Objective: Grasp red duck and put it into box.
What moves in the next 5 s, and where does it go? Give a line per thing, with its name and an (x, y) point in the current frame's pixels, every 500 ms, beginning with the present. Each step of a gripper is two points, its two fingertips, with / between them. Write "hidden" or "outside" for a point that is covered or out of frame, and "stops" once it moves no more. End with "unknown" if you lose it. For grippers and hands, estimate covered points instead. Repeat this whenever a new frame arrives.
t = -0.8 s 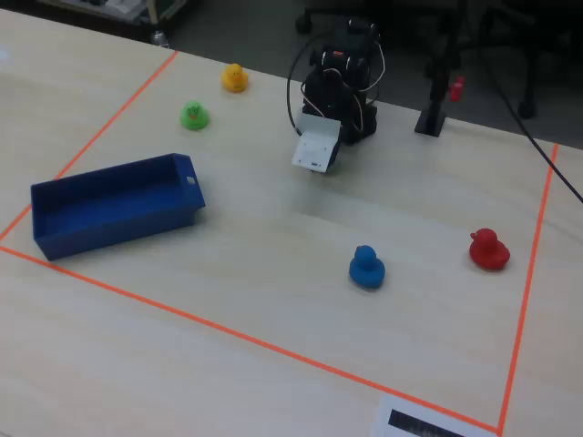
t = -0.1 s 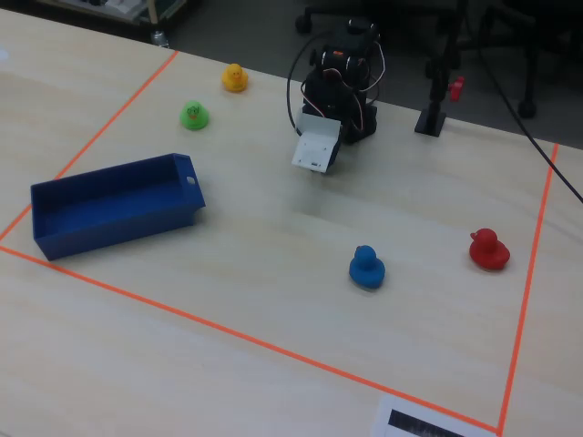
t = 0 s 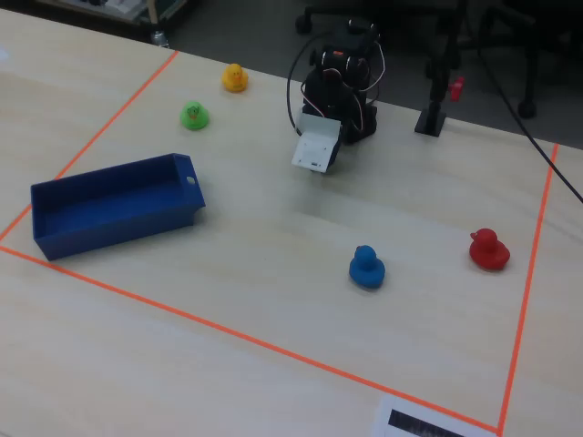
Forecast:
gripper: (315, 173)/(318, 173) (315, 173)/(318, 173) (315, 173)/(318, 173) (314, 173)/(317, 173) (313, 172)/(317, 173) (308, 186)/(336, 192) (404, 187)/(431, 179) (429, 213)/(458, 201) (457, 238)/(487, 223) (481, 249)/(515, 231) (476, 259)/(505, 245)

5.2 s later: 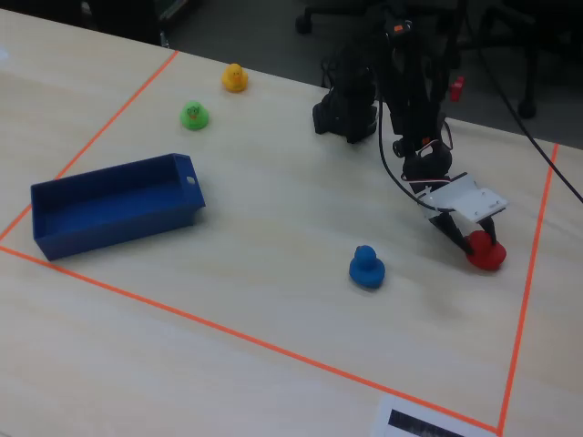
red rubber duck: (486, 251) (449, 239) (308, 185) (147, 165) (94, 182) (103, 201) (109, 208) stops
gripper: (477, 259)/(493, 251) (463, 254)/(470, 251) (286, 173)/(293, 173) (126, 144)/(128, 146) (83, 175)/(83, 179) (92, 193)/(92, 197) (96, 192)/(94, 207) (123, 123)/(124, 123) (292, 147)/(292, 147) (316, 171)/(316, 171) (317, 173)/(317, 173)

